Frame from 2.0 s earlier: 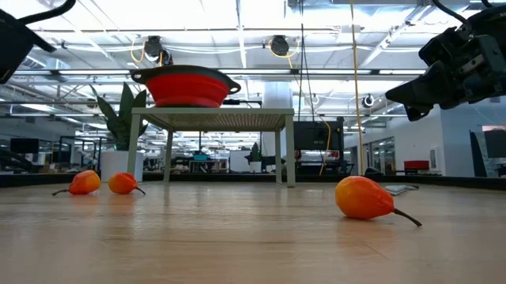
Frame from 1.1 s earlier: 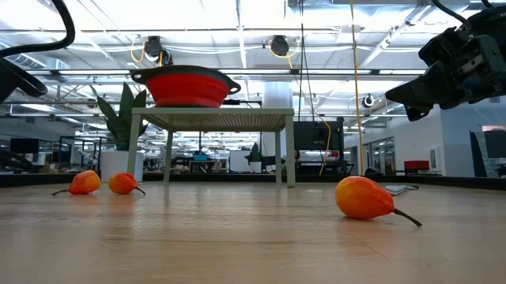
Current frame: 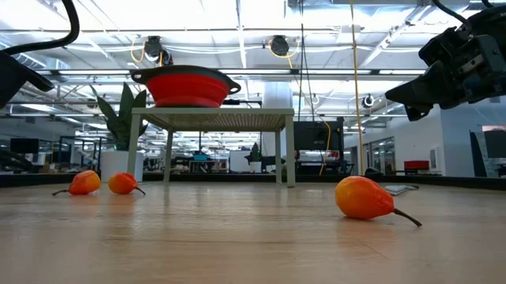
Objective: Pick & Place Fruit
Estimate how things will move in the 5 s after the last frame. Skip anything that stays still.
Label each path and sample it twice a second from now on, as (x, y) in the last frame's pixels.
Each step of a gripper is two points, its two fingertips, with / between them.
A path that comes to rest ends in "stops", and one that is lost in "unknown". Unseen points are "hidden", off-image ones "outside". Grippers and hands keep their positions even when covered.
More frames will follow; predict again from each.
orange toy pear: hidden hidden (100, 40) hidden hidden hidden hidden hidden hidden hidden (206, 36)
robot's left gripper: outside outside (91, 61)/(91, 61) outside outside outside outside outside outside outside (217, 36)/(217, 36)

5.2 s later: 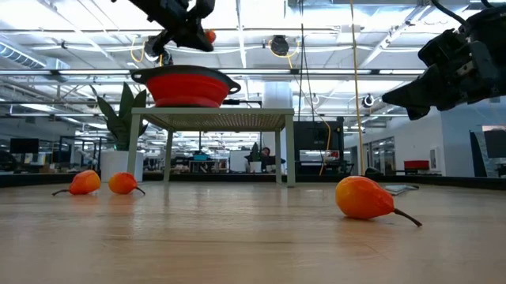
robot's left gripper: (212, 48)/(212, 48) (199, 60)/(199, 60) (185, 77)/(185, 77) (177, 80)/(177, 80) (177, 80)/(179, 80) (175, 71)/(179, 69) (179, 31)/(180, 30) (166, 0)/outside (147, 36)/(148, 36) (104, 104)/(105, 104) (66, 132)/(66, 132)

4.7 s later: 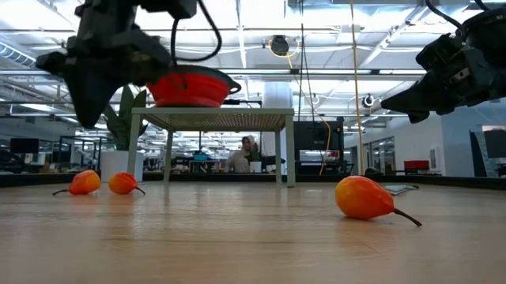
orange toy pear: (84, 183) (84, 183) (84, 183) (84, 183) (83, 183) (82, 183) (75, 184) (64, 164) (83, 110) (147, 33) hidden
robot's left gripper: (80, 127)/(81, 127) (81, 123)/(82, 122) (88, 122)/(99, 122) (67, 150)/(94, 151) (65, 172)/(93, 173) (58, 191)/(85, 192) (67, 193)/(82, 193) (51, 189)/(58, 190) (78, 117)/(85, 116) (151, 43)/(155, 37) outside
robot's right gripper: (386, 128)/(386, 128) (385, 127)/(385, 127) (380, 113)/(380, 113) (381, 98)/(381, 98) stops

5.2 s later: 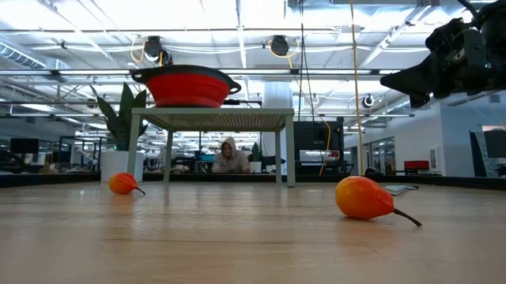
orange toy pear: hidden hidden hidden (188, 7) (181, 36) (167, 58) (161, 65) hidden hidden hidden hidden
robot's left gripper: outside outside outside (193, 7)/(198, 3) (195, 36)/(200, 30) (168, 64)/(174, 60) (165, 71)/(172, 68) (165, 80)/(172, 78) (165, 83)/(174, 79) (163, 66)/(178, 58) (179, 20)/(191, 3)

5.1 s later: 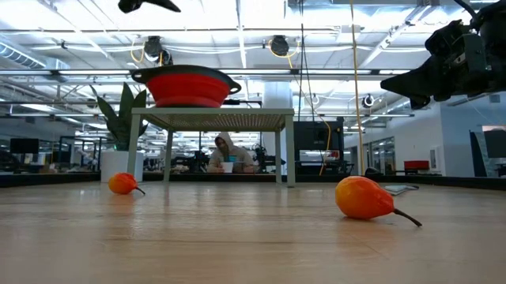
orange toy pear: (123, 183) (123, 183) (123, 183) (123, 183) (123, 183) (123, 183) (132, 181) (157, 181) (165, 181) (173, 182) (174, 183)
robot's left gripper: (180, 12)/outside outside (191, 25)/outside (150, 88)/(134, 88) (128, 130)/(109, 139) (129, 159)/(108, 170) (132, 176)/(115, 189) (147, 178)/(133, 191) (165, 172)/(156, 185) (177, 175)/(169, 186) (188, 177)/(178, 186)

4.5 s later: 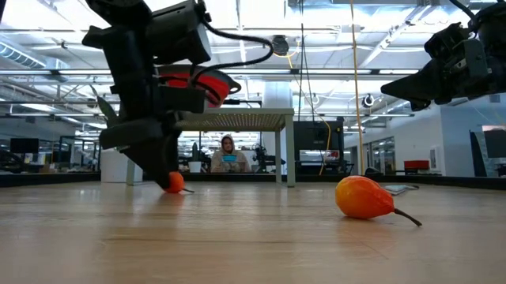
orange toy pear: (173, 182) (174, 183) (175, 183) (174, 183) (185, 123) hidden hidden hidden hidden hidden hidden
robot's left gripper: (177, 175)/(169, 186) (188, 177)/(178, 186) (185, 187)/(174, 195) (181, 190)/(175, 194) (192, 134)/(190, 133) (215, 38)/(218, 25) (224, 15)/outside outside outside outside outside

